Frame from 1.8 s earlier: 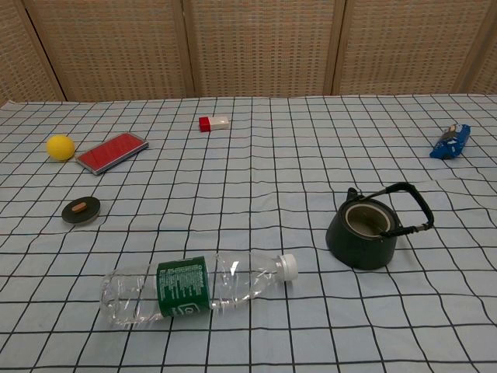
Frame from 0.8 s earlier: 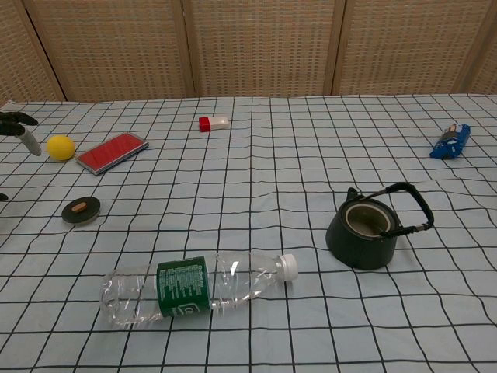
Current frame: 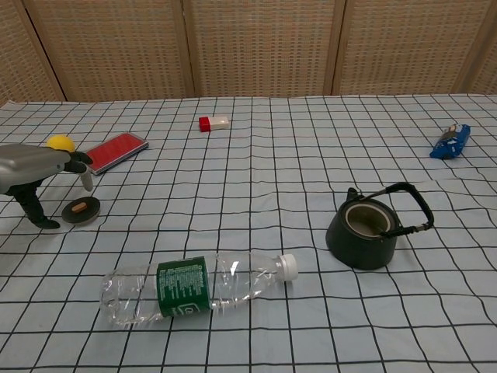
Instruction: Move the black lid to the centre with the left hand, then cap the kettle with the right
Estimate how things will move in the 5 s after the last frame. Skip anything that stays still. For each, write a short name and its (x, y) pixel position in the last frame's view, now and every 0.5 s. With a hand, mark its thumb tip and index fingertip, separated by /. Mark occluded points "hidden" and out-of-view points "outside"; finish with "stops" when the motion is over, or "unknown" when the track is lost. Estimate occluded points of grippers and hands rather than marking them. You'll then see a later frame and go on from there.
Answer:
black lid with wooden knob: (81, 210) (81, 210) (84, 205) (128, 173) (209, 165) (251, 187) stops
left robot hand: (57, 225)/(89, 190) (71, 229)/(100, 198) (76, 223)/(102, 193) (120, 191)/(145, 162) (200, 182)/(224, 155) (228, 197)/(261, 147) (140, 167)/(174, 96) outside outside outside outside
right robot hand: outside outside outside outside outside outside outside outside (487, 135)/(444, 37) (325, 159)/(291, 90) (282, 184)/(258, 131)

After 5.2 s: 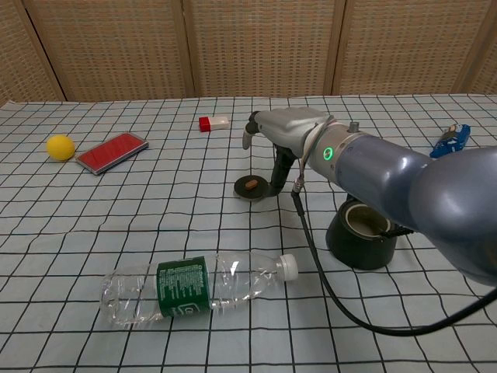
black lid with wooden knob: (251, 187) (251, 187) (251, 187) (251, 187) (253, 188) (251, 174) (320, 156) (355, 174) (361, 202) (369, 209) (366, 212)
right robot hand: (265, 194)/(245, 148) (262, 201)/(244, 162) (259, 203)/(243, 169) (256, 204)/(240, 172) (259, 203)/(246, 176) (259, 190)/(243, 162) (329, 175)/(307, 143) (365, 195)/(339, 159) (372, 224)/(344, 187) (381, 231)/(352, 195) (379, 232)/(349, 197)

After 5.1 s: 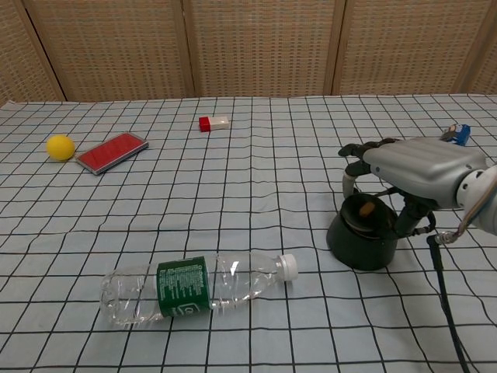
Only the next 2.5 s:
right robot hand: (378, 232)/(348, 197) (377, 235)/(342, 187) (376, 228)/(345, 185) (384, 226)/(353, 207) (384, 226)/(351, 207) (448, 211)/(399, 138)

